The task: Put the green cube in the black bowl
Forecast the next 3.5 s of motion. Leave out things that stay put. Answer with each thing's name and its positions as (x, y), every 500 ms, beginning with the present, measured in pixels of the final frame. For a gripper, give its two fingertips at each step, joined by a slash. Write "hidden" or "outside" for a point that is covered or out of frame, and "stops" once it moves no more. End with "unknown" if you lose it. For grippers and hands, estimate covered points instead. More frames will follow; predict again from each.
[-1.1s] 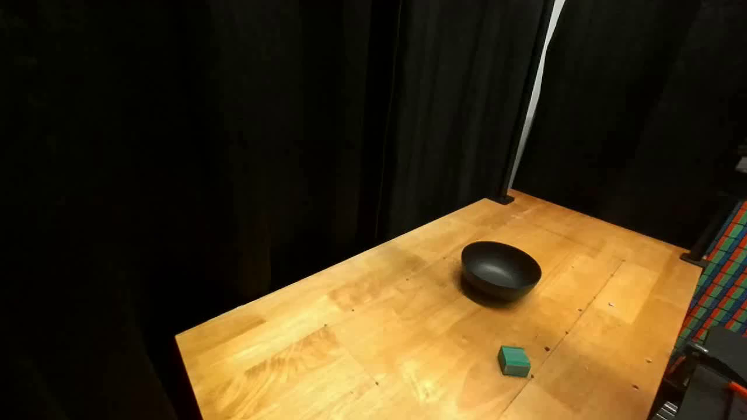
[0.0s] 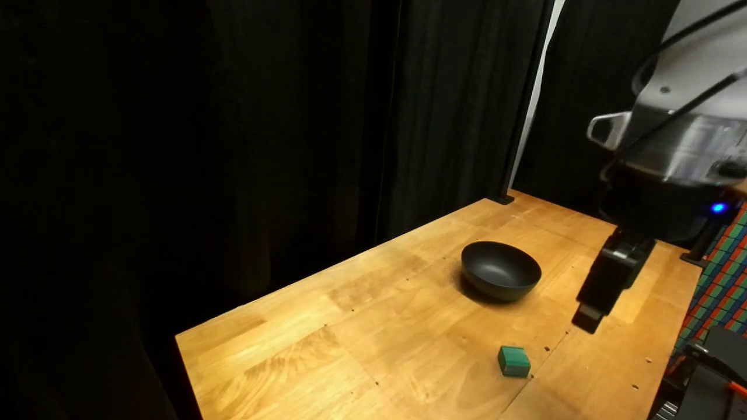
green cube: (514, 362) (514, 362) (514, 362) (514, 362) (519, 364) (531, 371) (539, 335) (510, 271)
gripper: (607, 287)/(584, 324) (548, 358)/(518, 392) (524, 340)/(491, 365) (517, 335)/(482, 357) (521, 350)/(490, 368) (533, 361)/(510, 372) (545, 327)/(520, 337) (521, 263)/(496, 268)

